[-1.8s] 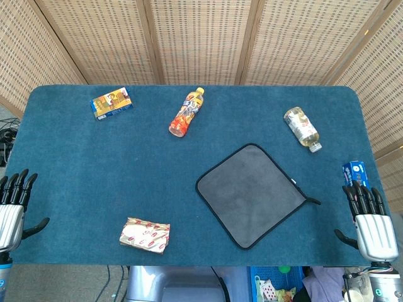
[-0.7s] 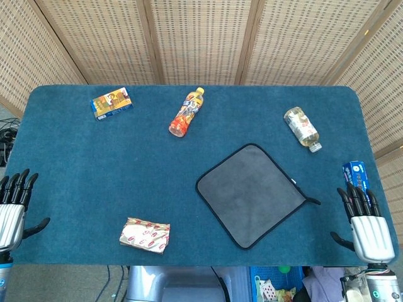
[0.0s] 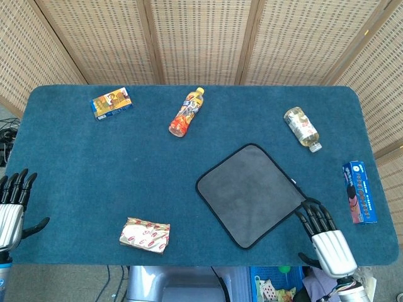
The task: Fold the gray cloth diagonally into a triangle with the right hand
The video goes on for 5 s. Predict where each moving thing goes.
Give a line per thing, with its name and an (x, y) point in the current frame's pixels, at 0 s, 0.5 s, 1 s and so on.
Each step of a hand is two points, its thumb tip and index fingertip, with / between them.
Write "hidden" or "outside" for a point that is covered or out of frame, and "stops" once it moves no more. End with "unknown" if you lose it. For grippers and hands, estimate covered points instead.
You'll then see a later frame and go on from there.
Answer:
right robot hand: (299, 254)/(296, 212) (281, 257)/(275, 225) (268, 255)/(262, 226) (256, 256)/(250, 230) (248, 258)/(243, 232) (247, 254)/(243, 229) (245, 254)/(241, 229) (242, 252)/(239, 228) (241, 251)/(238, 227) (242, 245)/(239, 226) (243, 240)/(242, 228)

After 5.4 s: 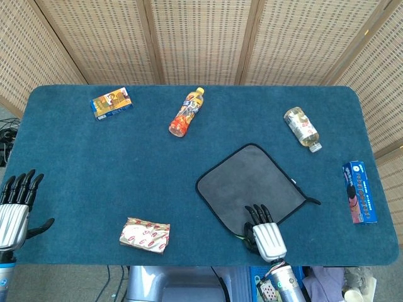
gray cloth with green underside: (251, 193) (251, 193) (251, 192) (251, 190) (251, 188) (251, 185) (251, 182) (250, 179) (250, 178) stops
right robot hand: (244, 239)/(246, 235) (245, 238)/(246, 235) (246, 235)/(248, 233) (246, 228)/(248, 225) (247, 211)/(249, 209) (244, 196)/(246, 193) (245, 180)/(247, 178) (241, 170)/(243, 169) (238, 166)/(240, 164) (241, 160)/(243, 159) (245, 157)/(247, 155)

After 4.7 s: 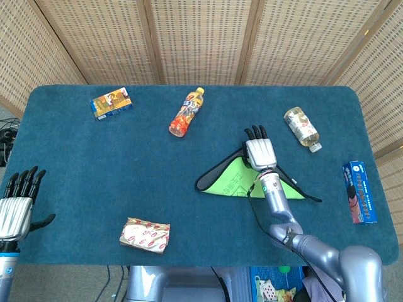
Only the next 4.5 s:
right robot hand: (243, 158)/(245, 156) (247, 156)/(249, 154) (249, 153)/(251, 151) (250, 152)/(252, 150) (250, 151)/(252, 149) (250, 150)/(252, 148) (251, 154)/(248, 120) (255, 152)/(253, 117) (281, 174)/(278, 132) (329, 212)/(336, 170)

